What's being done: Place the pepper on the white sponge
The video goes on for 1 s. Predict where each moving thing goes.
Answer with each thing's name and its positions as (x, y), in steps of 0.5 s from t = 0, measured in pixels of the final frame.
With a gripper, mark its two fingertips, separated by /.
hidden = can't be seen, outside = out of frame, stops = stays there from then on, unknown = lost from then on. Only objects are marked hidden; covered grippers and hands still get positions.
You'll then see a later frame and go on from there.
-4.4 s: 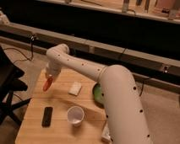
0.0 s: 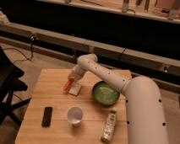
red pepper: (68, 85) (71, 85) (73, 86)
robot's right gripper: (72, 81)/(71, 80) (75, 82)/(74, 81) (78, 85)/(74, 80)

